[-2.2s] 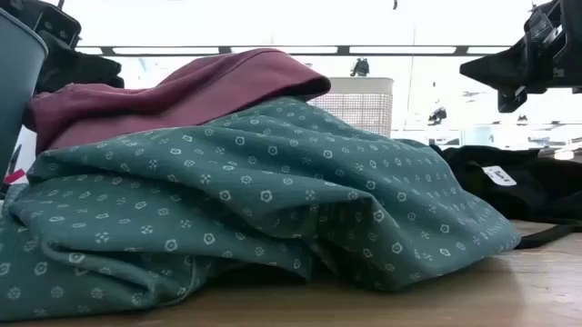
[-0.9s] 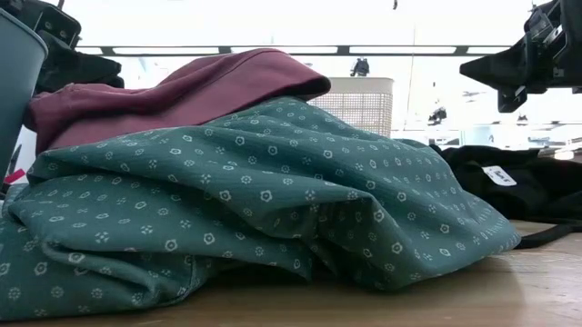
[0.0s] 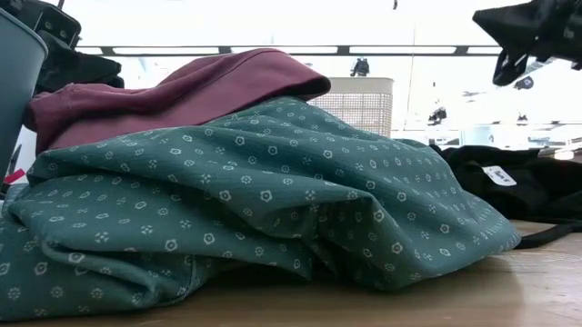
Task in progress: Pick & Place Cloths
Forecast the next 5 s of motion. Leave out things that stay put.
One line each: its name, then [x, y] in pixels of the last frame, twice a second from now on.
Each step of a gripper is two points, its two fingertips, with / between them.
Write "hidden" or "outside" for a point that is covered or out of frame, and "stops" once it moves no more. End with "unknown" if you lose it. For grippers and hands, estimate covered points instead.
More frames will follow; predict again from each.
black garment: [511, 183] [511, 183] [511, 183] [511, 183] [511, 184] [511, 187] [511, 189] [498, 174] [470, 141] [438, 113] [433, 119]
robot's right gripper: [473, 17]/[473, 17] [449, 44]/[449, 45] [454, 59]/[462, 64] [462, 110]/[476, 112] [457, 144]/[470, 140] [467, 178]/[476, 171] [481, 195]/[482, 194] [471, 149]/[472, 149] [446, 56]/[447, 56] outside outside

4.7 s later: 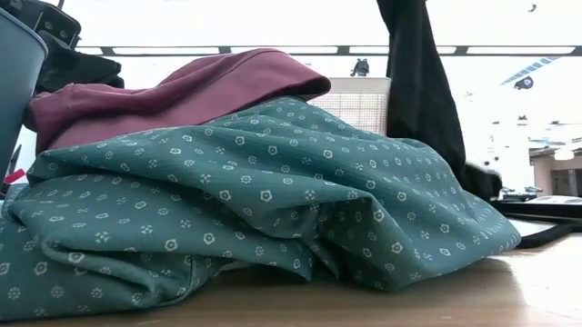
black garment: [430, 117] [435, 120] [402, 107] [361, 107] [373, 127] [377, 134] [377, 134] [377, 134] [377, 134] [379, 126] [379, 109]
robot's right gripper: outside outside outside [281, 2]/[284, 8] [335, 19]/[341, 33] [407, 38]/[416, 50] [445, 123]/[455, 126] [448, 159]/[461, 158] [453, 180]/[459, 178] [435, 143]/[435, 143] [387, 29]/[387, 29]

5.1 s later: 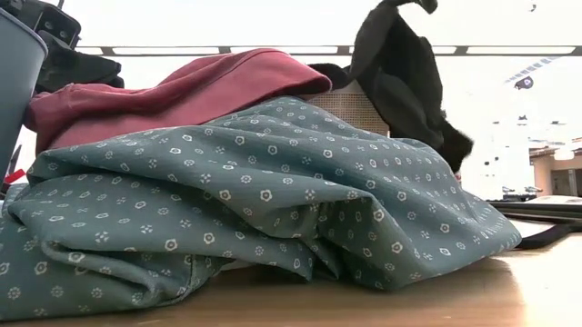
black garment: [378, 105] [357, 94] [359, 108] [360, 123] [360, 129] [360, 129] [360, 129] [356, 123] [344, 107] [332, 100] hidden
robot's right gripper: [375, 12]/[375, 12] outside [267, 9]/[267, 9] [274, 40]/[276, 46] [322, 9]/[330, 27] [381, 29]/[385, 48] [406, 95]/[409, 102] [403, 107]/[405, 108] [372, 33]/[372, 33] [319, 46]/[319, 46] [291, 82]/[292, 82]

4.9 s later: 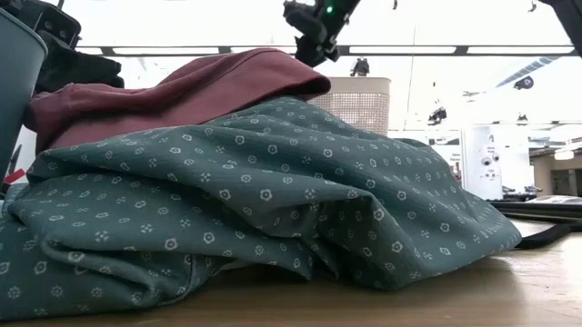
maroon garment: [175, 103] [175, 103] [175, 103] [175, 103] [175, 103] [175, 105] [183, 93] [195, 70] [291, 48] [485, 26] [546, 68]
robot's right gripper: [292, 76]/[292, 76] [296, 84]/[297, 84] [290, 73]/[295, 77] [284, 26]/[287, 40] [258, 15]/[256, 36] [250, 30]/[250, 61] [260, 85]/[263, 106] [260, 51]/[260, 51] outside outside outside

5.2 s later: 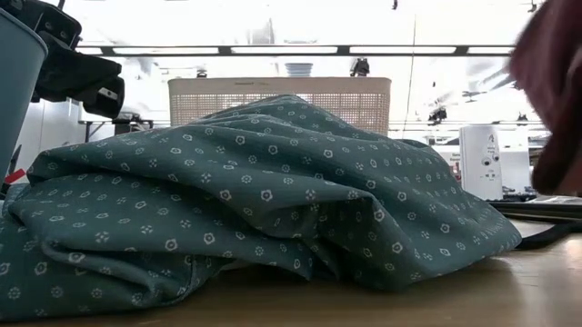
maroon garment: [555, 91] [559, 93] [564, 95] [568, 85] [572, 85] [573, 84] [573, 84] [573, 84] [568, 76] [568, 64] hidden

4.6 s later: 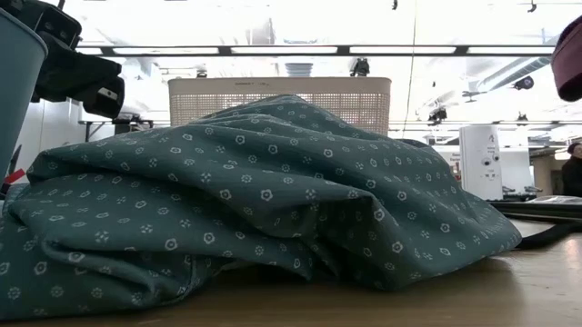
green patterned garment: [250, 209] [250, 209] [250, 209] [250, 209] [250, 209] [250, 209] [246, 213] [237, 217] [225, 193] [237, 140] [288, 83]
robot's right gripper: outside outside outside outside [549, 21]/outside [328, 18]/[347, 54] [287, 129]/[312, 149] [245, 206]/[273, 207] [269, 109]/[271, 110] outside outside

